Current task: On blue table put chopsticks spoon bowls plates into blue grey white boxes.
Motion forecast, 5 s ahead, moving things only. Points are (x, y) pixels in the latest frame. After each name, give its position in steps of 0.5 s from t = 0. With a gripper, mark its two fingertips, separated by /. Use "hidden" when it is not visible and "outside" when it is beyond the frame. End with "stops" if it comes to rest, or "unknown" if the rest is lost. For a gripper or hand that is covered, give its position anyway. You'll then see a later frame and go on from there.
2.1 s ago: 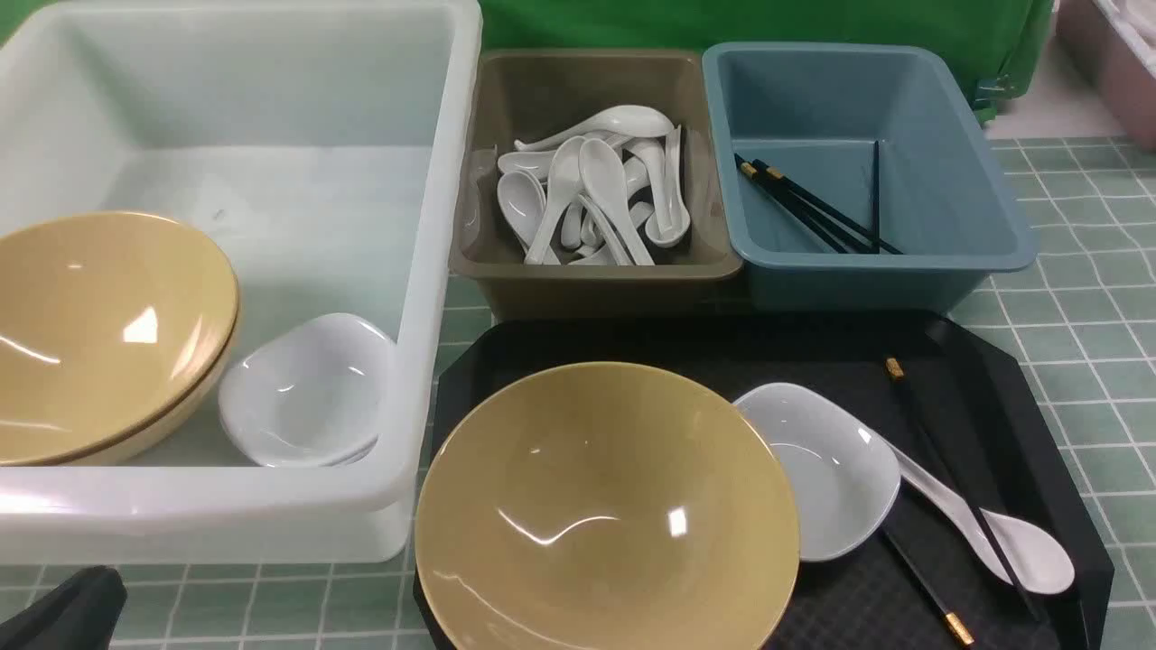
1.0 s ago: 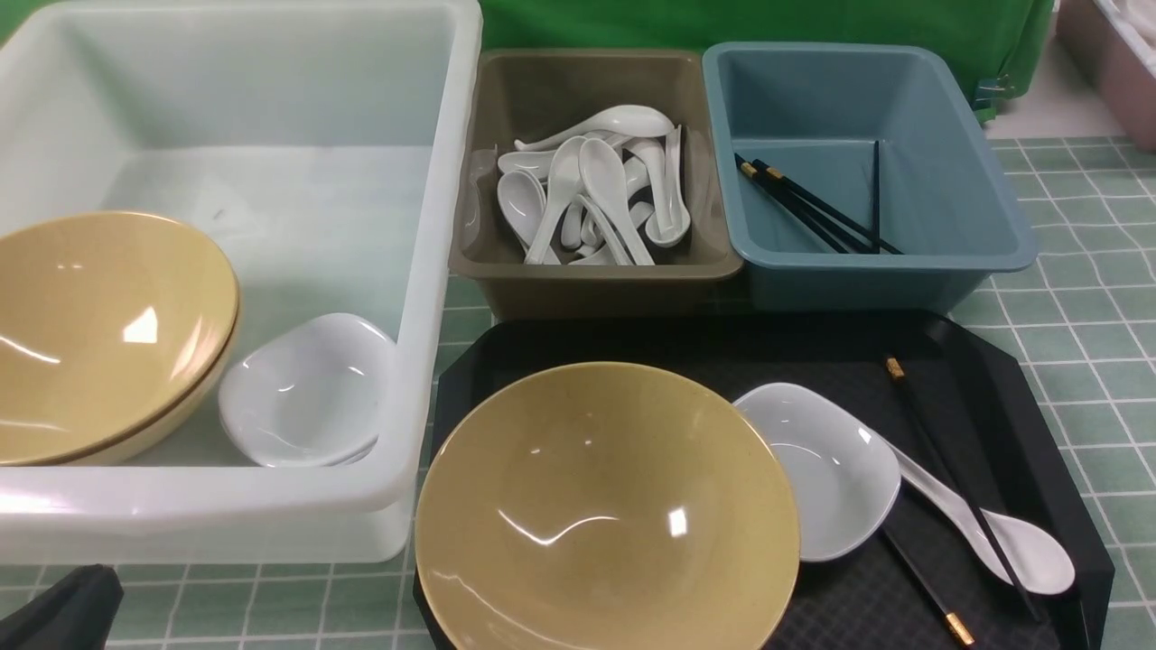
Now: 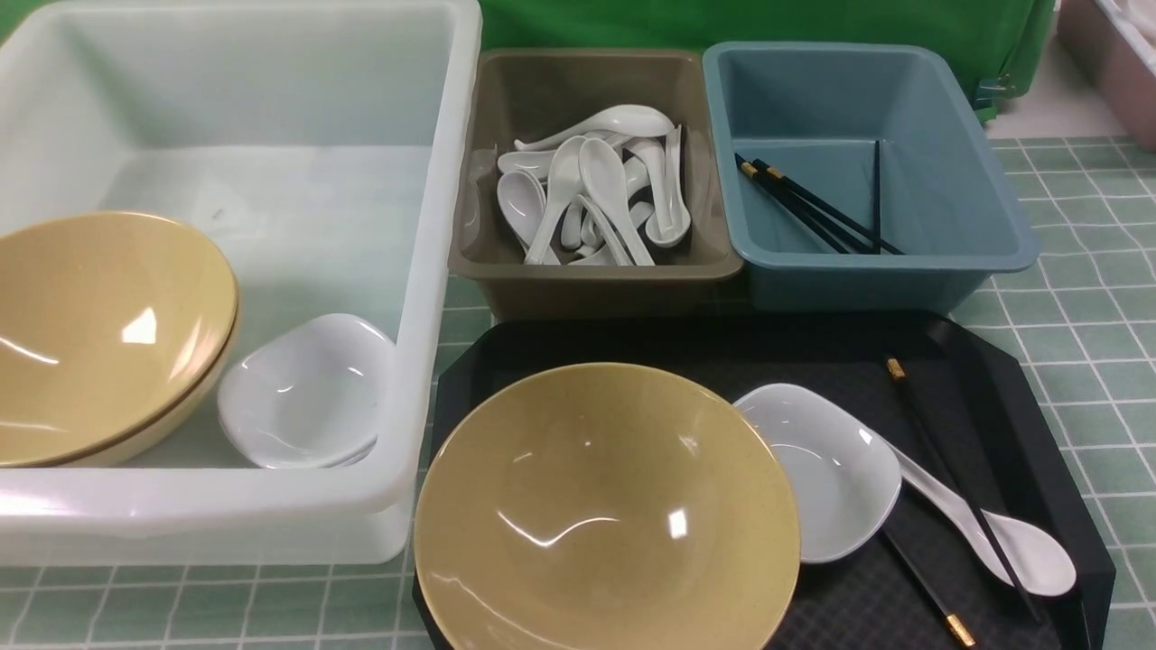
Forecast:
large yellow bowl: (607, 518) (607, 518) (607, 518) (624, 521) (652, 527) (684, 542) (682, 528) (686, 520) (677, 422) (572, 326) (345, 323)
small white dish: (809, 471) (809, 471) (809, 471) (815, 471) (824, 470) (834, 458) stops
black chopstick with gold band: (874, 516) (874, 516) (874, 516) (879, 516) (886, 515) (894, 512) (896, 511) (909, 507) stops
robot's left gripper: outside outside (352, 294)/(352, 294) (682, 502)/(682, 502) (804, 590)/(805, 591) (715, 440)/(741, 464) (587, 420)/(631, 478) (593, 419)/(605, 436) (592, 333)/(593, 334) (258, 58)/(259, 59) outside
robot's right gripper: outside outside (1092, 545)/(1098, 542) (1016, 550)/(1020, 545) (1016, 545)/(1021, 539) (1015, 543)/(1021, 537) (1014, 540)/(1022, 533) stops

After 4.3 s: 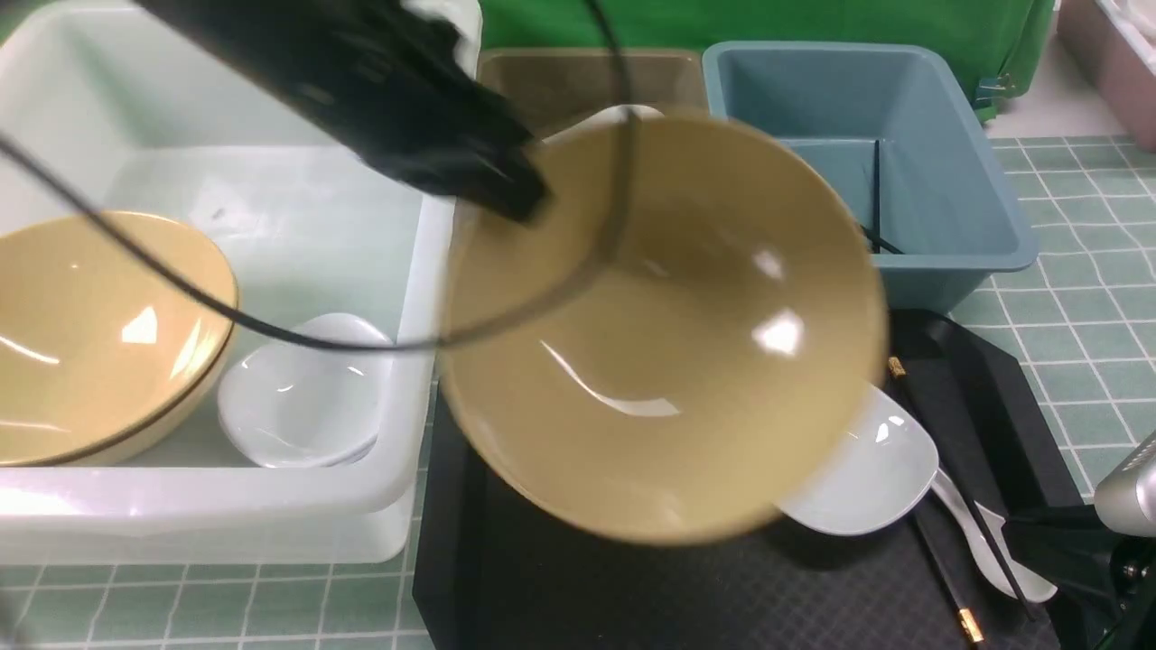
large yellow bowl: (663, 327) (436, 324) (209, 321) (72, 323) stops
small white dish: (836, 450) (836, 450) (836, 450) (836, 450) (836, 450) (836, 450) (836, 450) (793, 473) (764, 489) (738, 501) (592, 385)
robot's left gripper: (522, 191)/(523, 192) outside outside outside (67, 98)/(104, 89) (135, 308)/(135, 309) outside outside stops
robot's right gripper: (1013, 541)/(1025, 530) (1013, 537)/(1025, 526) (1011, 534)/(1024, 522) (1007, 528)/(1022, 515) (1006, 548)/(1024, 534) (930, 529)/(971, 495) (852, 395)/(901, 363) (816, 414)/(840, 405) (795, 420)/(802, 417) (756, 465)/(793, 447) (701, 337)/(706, 333)

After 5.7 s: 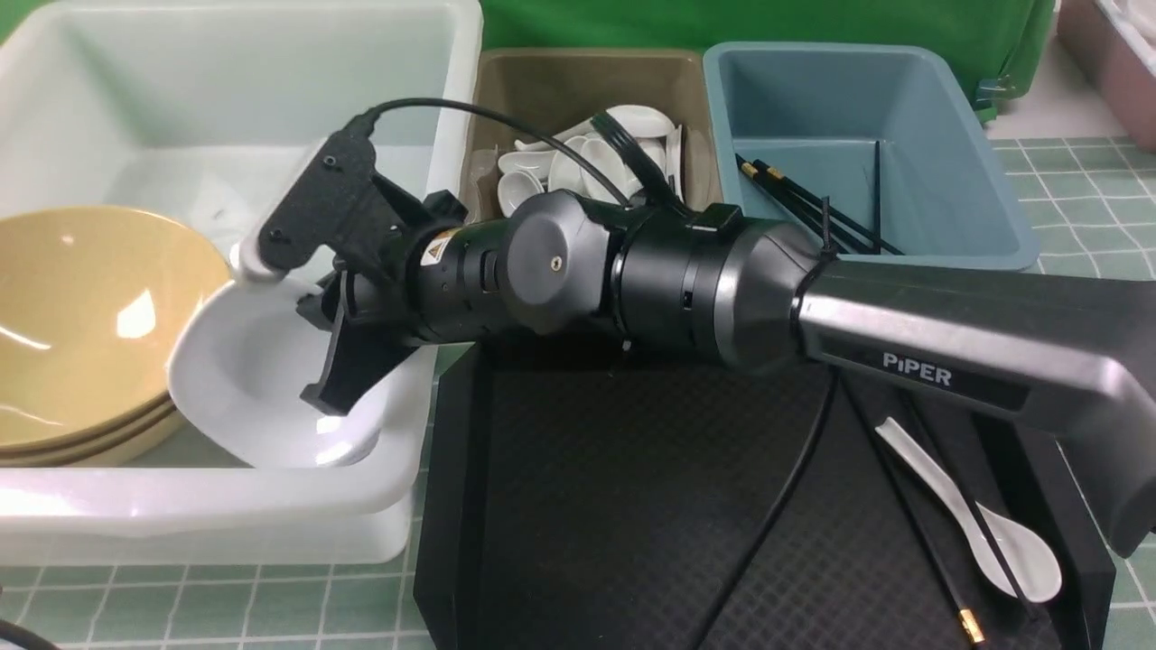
small white dish: (280, 370) (304, 382) stops
black chopstick with gold band: (965, 489) (965, 489) (943, 445) (916, 391) (889, 336) (909, 94) (840, 200) (848, 198) (863, 197) stops
white soup spoon: (977, 516) (977, 516) (975, 518) (973, 521) (970, 524) (970, 524) (970, 524) (963, 528) (949, 525) (791, 311) (596, 94)
black chopstick with gold band: (909, 507) (909, 507) (898, 510) (885, 513) (872, 516) stops
robot's right gripper: (309, 313)/(317, 302) (360, 240)/(403, 176) (966, 332)/(1009, 318) (911, 442)/(934, 440) (857, 300)/(867, 299) (874, 36)/(885, 35) (802, 129)/(834, 112) (961, 414)/(993, 392) (957, 565)/(979, 551) (835, 323)/(849, 314) (600, 128)/(615, 115)

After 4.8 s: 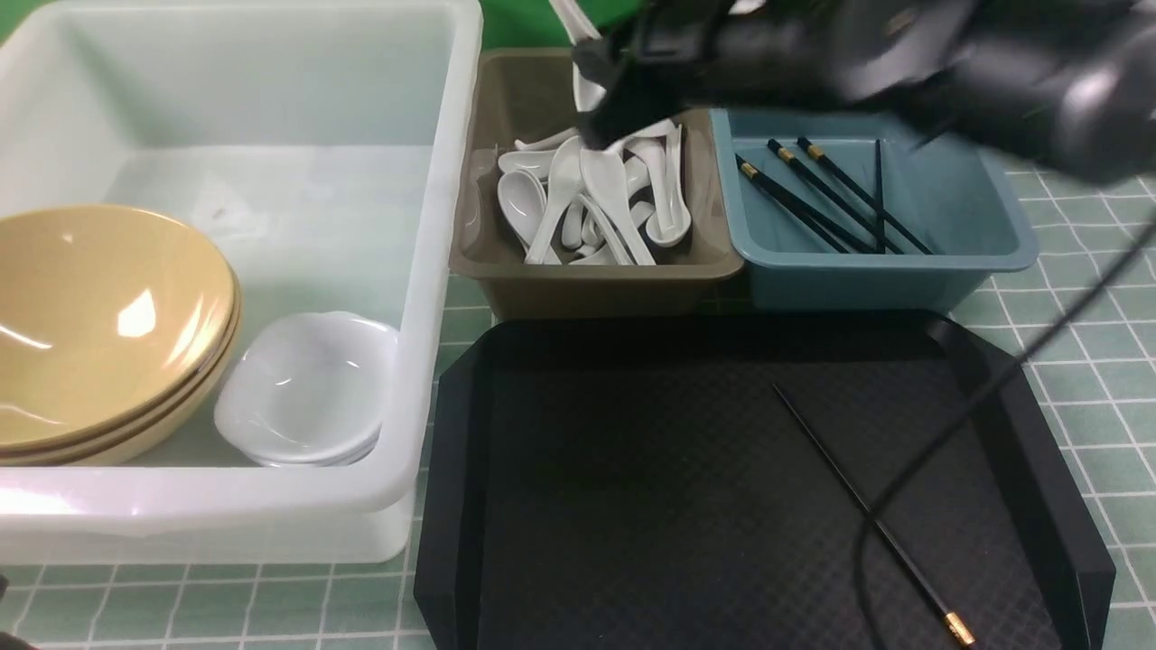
white soup spoon: (585, 51) (611, 160) (627, 226) stops
black chopstick with gold band: (872, 516) (872, 516) (872, 516) (872, 516) (872, 516) (885, 512) (915, 502) (923, 501) (871, 522) (905, 63) (831, 202)
robot's right gripper: (580, 60)/(596, 45) (601, 177)/(635, 157) (894, 329)/(945, 302) (867, 554)/(896, 537) (866, 552)/(891, 538) (856, 559)/(875, 546) (871, 525)/(889, 513) (903, 506)/(942, 489) (870, 531)/(878, 527) (891, 41)/(903, 37) (804, 181)/(844, 169)

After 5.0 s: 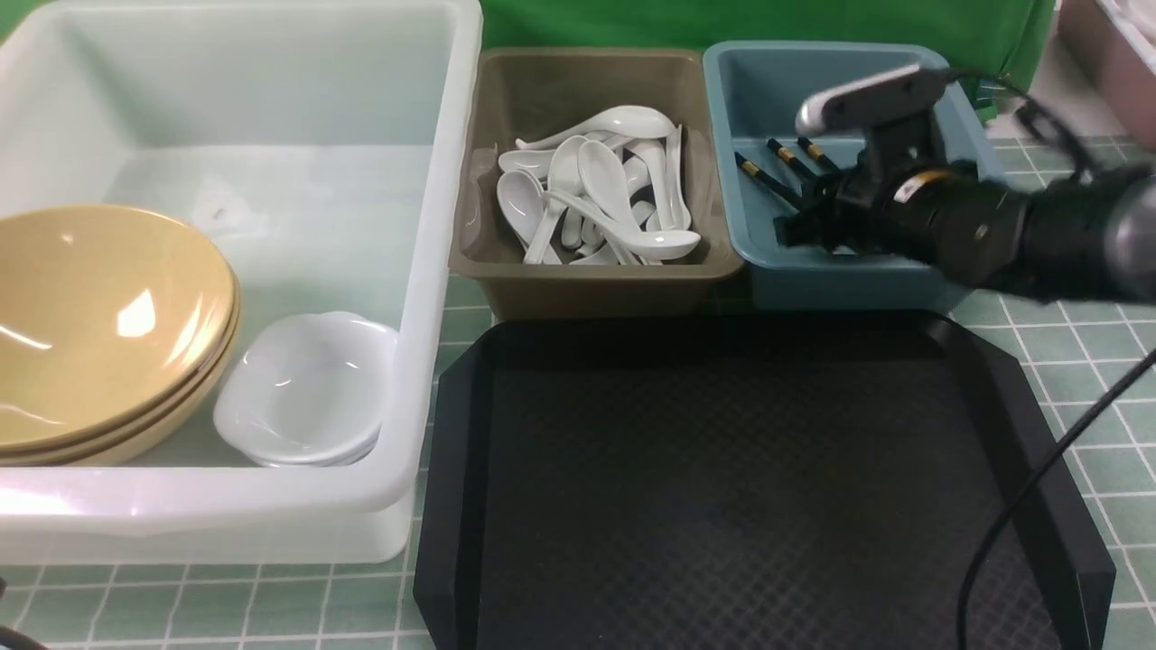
robot's left gripper: outside outside outside outside outside outside outside (15, 515)/(16, 515) (71, 584)/(72, 584) (96, 587)/(97, 587) (96, 587)/(97, 587)
robot's right gripper: (804, 181)/(844, 169) outside outside (1112, 616)/(1120, 609) outside outside stops

